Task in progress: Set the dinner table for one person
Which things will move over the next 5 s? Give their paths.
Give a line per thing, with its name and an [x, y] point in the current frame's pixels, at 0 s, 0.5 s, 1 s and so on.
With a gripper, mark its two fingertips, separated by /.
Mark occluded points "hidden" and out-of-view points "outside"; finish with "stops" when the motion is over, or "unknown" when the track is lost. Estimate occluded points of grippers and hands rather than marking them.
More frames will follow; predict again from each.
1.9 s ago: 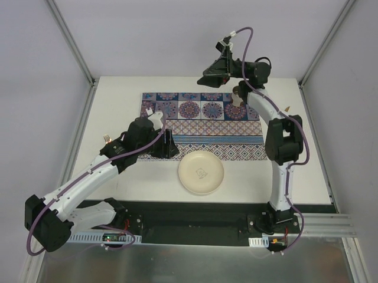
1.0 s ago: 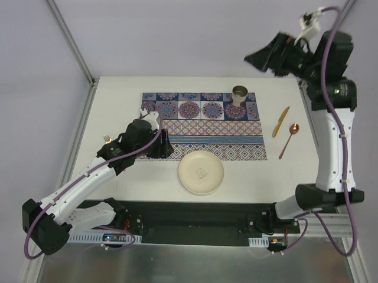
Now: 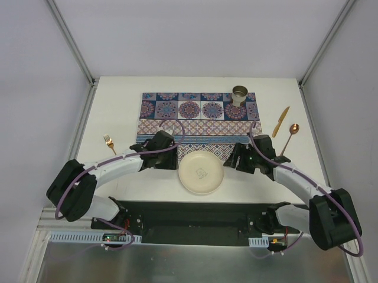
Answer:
cream plate: [201, 172] [197, 172] [192, 171] [196, 165] [198, 149] [198, 127] [198, 126] [198, 123] stops
robot's left gripper: [168, 166]/[178, 167] [170, 166]/[179, 167] [170, 167]/[179, 168] [168, 155]/[179, 156] [168, 134]/[179, 135] [164, 144]/[176, 145] [164, 147]/[175, 148] stops
robot's right gripper: [224, 164]/[235, 168] [210, 169]/[214, 170] [210, 170]/[210, 170] [217, 166]/[217, 166] [216, 135]/[216, 135] [217, 127]/[218, 127] [217, 125]/[217, 125] [216, 123]/[216, 123] [216, 123]/[216, 123] [214, 123]/[218, 124] [214, 125]/[217, 126]

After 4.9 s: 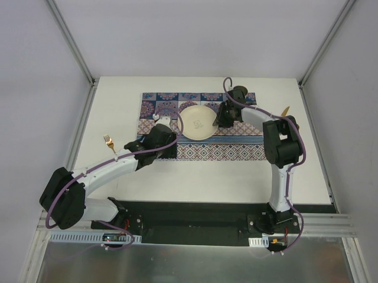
robot's left gripper: [165, 149]/[176, 150] [164, 151]/[175, 152] [164, 154]/[175, 155] [162, 156]/[173, 157] [161, 156]/[172, 157] [161, 156]/[172, 157] [160, 156]/[171, 157] [158, 155]/[170, 156] [155, 156]/[166, 156] stops
robot's right gripper: [214, 125]/[217, 126] [215, 126]/[215, 126] [215, 130]/[215, 130] [212, 128]/[212, 128] [212, 128]/[212, 128] [208, 124]/[216, 128] [219, 114]/[227, 119] [267, 123]/[276, 128] [271, 130]/[279, 135] [274, 131]/[281, 136] [275, 127]/[282, 132]

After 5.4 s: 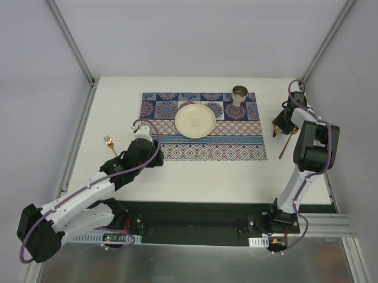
robot's left gripper: [151, 155]/[162, 155] [150, 154]/[162, 154] [150, 154]/[162, 154] [150, 154]/[162, 154] [151, 154]/[163, 154] [155, 148]/[167, 148] [157, 145]/[169, 145] [160, 140]/[173, 141] [159, 126]/[173, 126] [163, 118]/[176, 118] [190, 114]/[201, 116]

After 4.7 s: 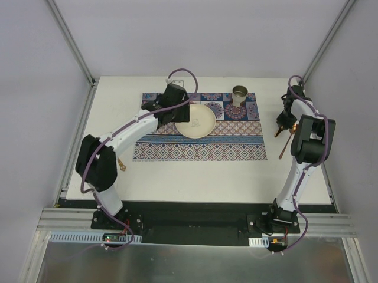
gold knife: [284, 122] [277, 123] [272, 124] stops
robot's left gripper: [175, 117]/[187, 117] [196, 119]/[207, 122] [197, 120]/[208, 123] [197, 120]/[208, 124] [198, 121]/[209, 125] [197, 123]/[207, 126] [195, 122]/[206, 126] [194, 123]/[204, 126] [191, 124]/[202, 128] [191, 125]/[201, 129] [194, 121]/[205, 125]
robot's right gripper: [282, 129]/[283, 129] [273, 130]/[274, 131] [269, 130]/[270, 131] [268, 130]/[270, 131] [268, 130]/[268, 130] [268, 129]/[270, 130] [267, 126]/[274, 130] [268, 126]/[273, 128] [270, 127]/[271, 127] stops

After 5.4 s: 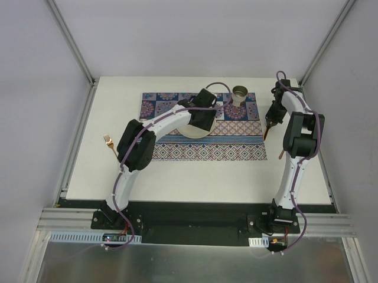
robot's left gripper: [198, 125]/[208, 129] [206, 126]/[216, 130] [230, 116]/[242, 122] [244, 132]/[254, 133] [254, 132]/[261, 131] [246, 132]/[254, 128] [236, 137]/[246, 132] [231, 138]/[242, 134] [229, 137]/[240, 134] [228, 137]/[239, 133] [226, 136]/[236, 133]
robot's right gripper: [269, 127]/[269, 127] [270, 126]/[270, 126] [270, 123]/[270, 123] [269, 124]/[270, 124] [267, 128]/[270, 129] [263, 128]/[269, 131] [264, 131]/[270, 134] [266, 134]/[271, 136] [269, 134]/[269, 134] [268, 131]/[274, 134] [265, 121]/[278, 128]

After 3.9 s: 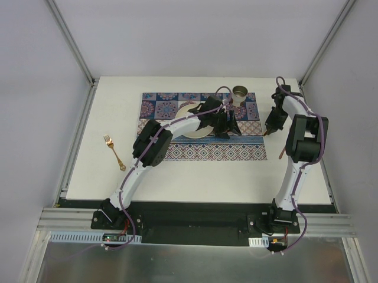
robot's left gripper: [229, 137]/[240, 134] [228, 137]/[239, 134] [226, 136]/[237, 133] [222, 135]/[233, 132] [219, 134]/[229, 130] [215, 132]/[226, 129] [212, 132]/[223, 128] [211, 131]/[222, 127] [212, 132]/[223, 129] [215, 136]/[227, 135] [216, 135]/[228, 134]
robot's right gripper: [269, 133]/[269, 133] [268, 133]/[273, 135] [266, 120]/[279, 127] [266, 121]/[276, 127] [268, 121]/[276, 125] [264, 123]/[272, 126] [267, 126]/[271, 127] [269, 127]/[271, 127] [269, 129]/[270, 129] [268, 129]/[268, 129] [263, 128]/[268, 130]

